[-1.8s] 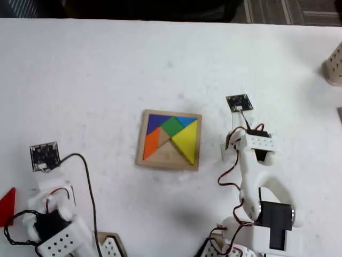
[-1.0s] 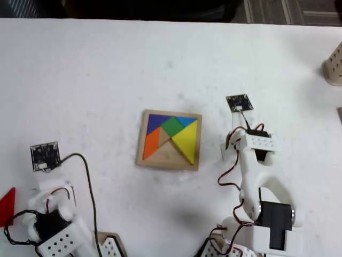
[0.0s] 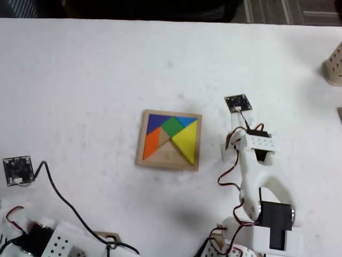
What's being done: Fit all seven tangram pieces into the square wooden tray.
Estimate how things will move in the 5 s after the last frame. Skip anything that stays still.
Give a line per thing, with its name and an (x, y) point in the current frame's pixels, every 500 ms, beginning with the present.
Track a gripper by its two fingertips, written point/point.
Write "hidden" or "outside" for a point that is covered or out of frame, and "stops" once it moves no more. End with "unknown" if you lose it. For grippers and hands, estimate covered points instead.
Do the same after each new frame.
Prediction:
red triangle tangram piece: hidden hidden hidden (4, 212) (4, 212) (4, 211) (4, 210) (4, 210) (2, 209) (2, 214) (2, 221)
left gripper: (7, 225)/(25, 218) (4, 222)/(23, 212) (1, 220)/(22, 206) (0, 221)/(22, 207) (0, 221)/(19, 212) (0, 221)/(18, 216) (0, 221)/(17, 217) (0, 221)/(16, 217) (0, 221)/(14, 219) stops

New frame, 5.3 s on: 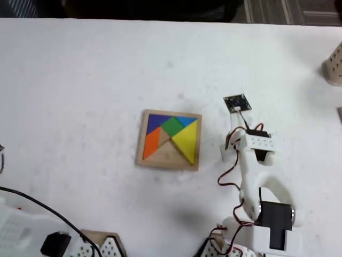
red triangle tangram piece: (2, 221) (2, 221) (2, 221) hidden hidden hidden hidden hidden (3, 236) (4, 229) (8, 198)
left gripper: (0, 221)/(14, 218) (0, 221)/(14, 218) (0, 222)/(14, 221) (1, 225)/(13, 228) (1, 225)/(12, 228) (1, 225)/(11, 228) (1, 228)/(10, 232) (14, 225)/(23, 231) (27, 221)/(36, 229) (43, 214)/(51, 223) (51, 210)/(58, 218)

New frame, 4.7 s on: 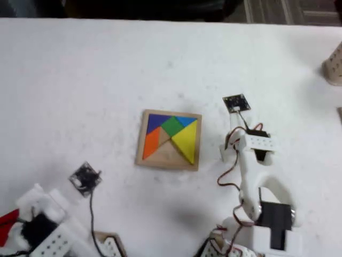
red triangle tangram piece: (4, 226) (11, 179) (12, 170) (12, 170) (12, 170) (12, 170) (12, 170) (12, 170) (12, 170) (11, 169) (9, 168)
left gripper: (49, 211)/(57, 220) (53, 210)/(58, 217) (52, 209)/(58, 214) (53, 207)/(59, 211) (42, 205)/(51, 206) (28, 203)/(41, 201) (18, 195)/(34, 188) (9, 186)/(27, 174) (1, 179)/(23, 163) (2, 179)/(26, 168) (2, 176)/(23, 171)

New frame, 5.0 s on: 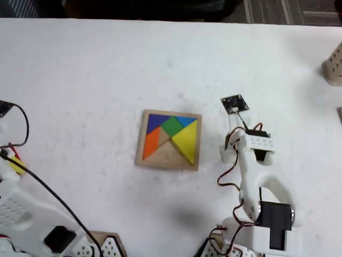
red triangle tangram piece: (9, 168) (6, 166) (3, 166) (10, 175) (11, 178) (11, 179) (11, 179) hidden hidden hidden hidden
left gripper: (2, 176)/(23, 171) (0, 171)/(21, 167) (0, 169)/(20, 166) (5, 174)/(25, 174) (6, 176)/(25, 178) (6, 176)/(25, 180) (29, 168)/(47, 174) (85, 150)/(102, 157) (142, 132)/(157, 141) (168, 123)/(178, 135) (172, 122)/(178, 138)

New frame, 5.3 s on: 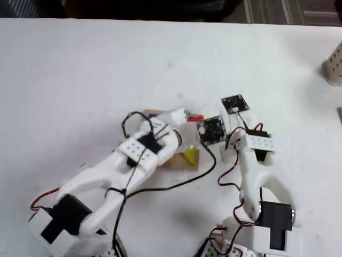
red triangle tangram piece: (180, 125) hidden (167, 153) (170, 148) (171, 147) (171, 147) (172, 147) (172, 146) (175, 148) (184, 155) hidden
left gripper: (175, 121)/(177, 139) (169, 137)/(171, 155) (166, 144)/(168, 162) (160, 144)/(168, 158) (157, 145)/(166, 158) (154, 147)/(163, 159) (152, 148)/(160, 159) (148, 148)/(159, 155) (148, 148)/(162, 152) (163, 153)/(177, 159) (171, 154)/(186, 163)

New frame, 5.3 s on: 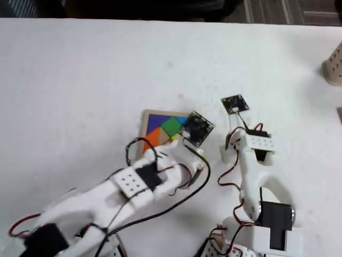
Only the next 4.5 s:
red triangle tangram piece: hidden hidden (178, 168) (178, 168) (178, 168) (179, 165) (179, 161) stops
left gripper: (175, 155)/(191, 166) (174, 156)/(189, 167) (173, 157)/(186, 167) (165, 167)/(181, 178) (168, 193)/(178, 205) (165, 178)/(176, 187) (159, 167)/(171, 175) (158, 164)/(174, 172) (166, 172)/(183, 184) (173, 178)/(185, 191)

